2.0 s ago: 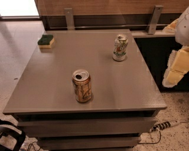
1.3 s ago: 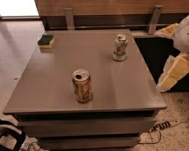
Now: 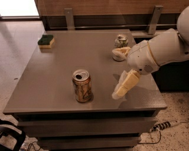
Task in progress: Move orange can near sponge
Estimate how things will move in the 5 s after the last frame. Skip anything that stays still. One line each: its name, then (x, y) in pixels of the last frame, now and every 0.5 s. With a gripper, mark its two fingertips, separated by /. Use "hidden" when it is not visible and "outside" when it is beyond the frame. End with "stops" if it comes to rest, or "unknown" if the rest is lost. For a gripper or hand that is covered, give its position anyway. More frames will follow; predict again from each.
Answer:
orange soda can: (82, 86) (82, 86) (82, 86) (82, 86) (82, 86) (82, 85) (81, 84) (81, 84) (80, 85) (77, 74) (74, 62)
robot gripper with yellow fingers: (114, 97)/(113, 51) (108, 99)/(105, 55) (102, 100)/(99, 56) (97, 100)/(93, 56) (91, 97)/(88, 61) (84, 93)/(83, 68) (82, 91)/(82, 71) (81, 91)/(81, 71) (80, 92)/(81, 72) (76, 79)/(77, 62) (72, 67)/(73, 52)

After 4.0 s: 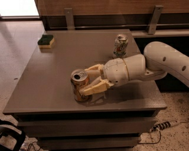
orange soda can: (80, 85) (77, 74) (74, 62) (71, 51) (69, 41) (69, 39) (70, 37) (74, 34) (75, 33) (70, 32) (68, 33)
robot gripper with yellow fingers: (80, 92)/(81, 72) (76, 79)/(77, 62) (72, 67)/(73, 52) (68, 55)/(70, 42) (65, 44)/(68, 33) (65, 41)/(68, 31) (66, 39)/(70, 30) (69, 34)/(74, 29) (70, 32)/(74, 28) (65, 32)/(70, 27) (63, 32)/(69, 28)

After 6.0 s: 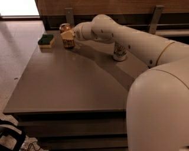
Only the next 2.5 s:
orange soda can: (67, 36) (65, 35) (64, 35) stops

